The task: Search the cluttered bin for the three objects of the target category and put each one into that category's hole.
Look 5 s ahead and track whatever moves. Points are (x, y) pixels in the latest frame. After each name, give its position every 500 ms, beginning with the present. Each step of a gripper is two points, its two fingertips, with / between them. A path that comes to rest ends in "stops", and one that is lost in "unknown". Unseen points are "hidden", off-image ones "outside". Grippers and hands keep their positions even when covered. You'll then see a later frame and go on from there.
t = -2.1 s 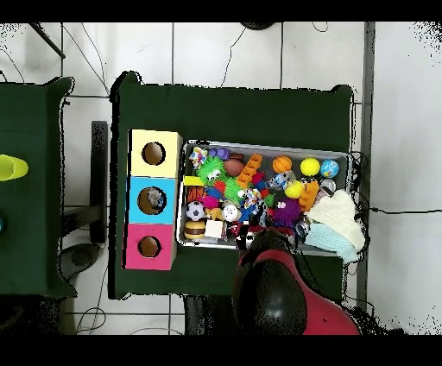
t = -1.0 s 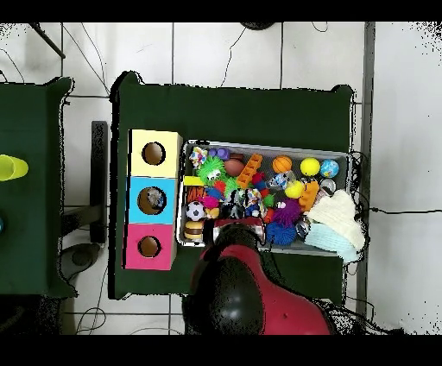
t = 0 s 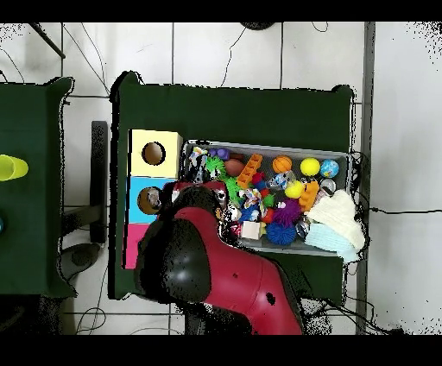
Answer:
small clear plastic bottle: (198, 166) (191, 151) (185, 139) (183, 137) (175, 139) (155, 142) (157, 144) (166, 147) (167, 161) (167, 177) (152, 187)
gripper: (205, 172)/(209, 172) (197, 155)/(202, 155) (190, 141)/(194, 142) (187, 141)/(191, 141) (183, 141)/(187, 141) (155, 146)/(159, 147) (159, 148)/(163, 148) (170, 149)/(173, 150) (171, 162)/(175, 162) (169, 180)/(173, 180) (152, 190)/(156, 190)

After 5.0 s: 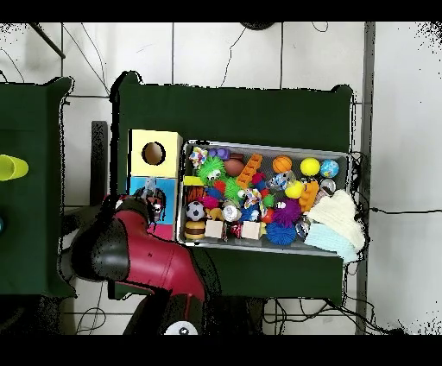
small clear plastic bottle: (150, 189) (141, 192) (146, 197) (148, 198) (150, 199) hidden (151, 199) stops
gripper: (150, 190)/(154, 191) (140, 193)/(149, 193) (142, 192)/(158, 194) (150, 191)/(165, 193) (159, 174)/(174, 176) (202, 145)/(218, 150) (246, 141)/(260, 148) (277, 149)/(290, 157) (283, 150)/(294, 158) (282, 152)/(292, 161) (283, 153)/(293, 163)

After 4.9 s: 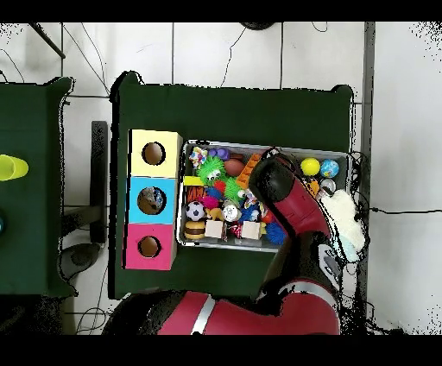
gripper: (282, 153)/(291, 163) (283, 153)/(292, 162) (284, 155)/(294, 164) (293, 160)/(303, 170) (301, 177)/(309, 188) (297, 183)/(304, 194) (291, 181)/(299, 192) (277, 178)/(286, 188) (274, 177)/(283, 187) (279, 176)/(287, 187) (288, 174)/(296, 184)

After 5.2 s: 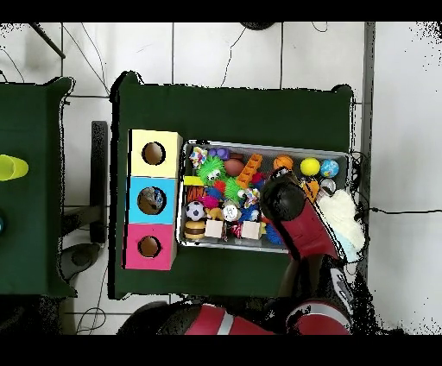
small orange basketball: (283, 164) (268, 169) (263, 164) (260, 163) (260, 163) (262, 165) (265, 166) (267, 165) (264, 164) (261, 163) (259, 163)
gripper: (290, 173)/(298, 184) (292, 169)/(300, 179) (282, 162)/(289, 172) (274, 164)/(283, 173) (271, 167)/(280, 176) (276, 173)/(286, 182) (282, 175)/(292, 183) (285, 175)/(294, 183) (282, 168)/(291, 177) (283, 166)/(292, 175) (281, 165)/(290, 173)

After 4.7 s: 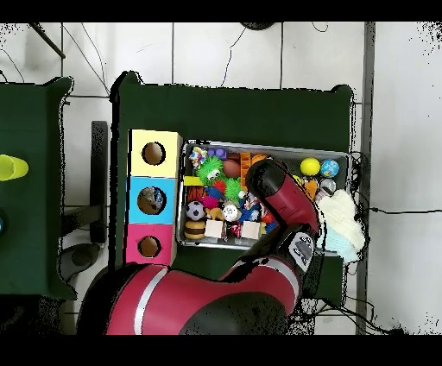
clear bottle with blue label: hidden hidden hidden hidden hidden (257, 158) (240, 159) (218, 164) (203, 164) (194, 162) (192, 164)
gripper: (280, 165)/(289, 173) (281, 166)/(289, 173) (279, 167)/(288, 174) (279, 169)/(287, 177) (281, 168)/(288, 175) (267, 157)/(275, 164) (240, 157)/(249, 164) (220, 164)/(229, 171) (206, 165)/(215, 172) (199, 167)/(208, 175) (196, 168)/(204, 176)

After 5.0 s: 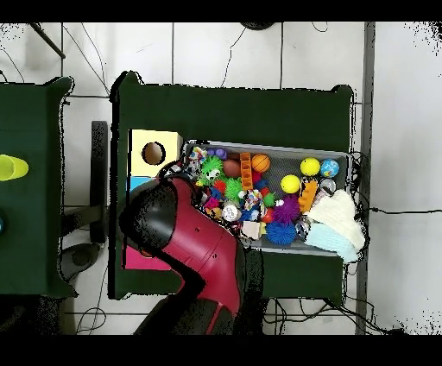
clear bottle with blue label: (191, 164) (184, 175) (183, 182) (188, 185) (188, 186) (187, 188) (185, 192) (183, 195) (181, 199) (177, 202) (164, 207)
gripper: (197, 169)/(206, 177) (190, 169)/(198, 177) (187, 177)/(195, 184) (192, 179)/(200, 187) (193, 181)/(200, 189) (193, 182)/(200, 191) (191, 186)/(198, 195) (190, 188)/(197, 197) (189, 190)/(195, 198) (188, 194)/(194, 202) (178, 199)/(184, 207)

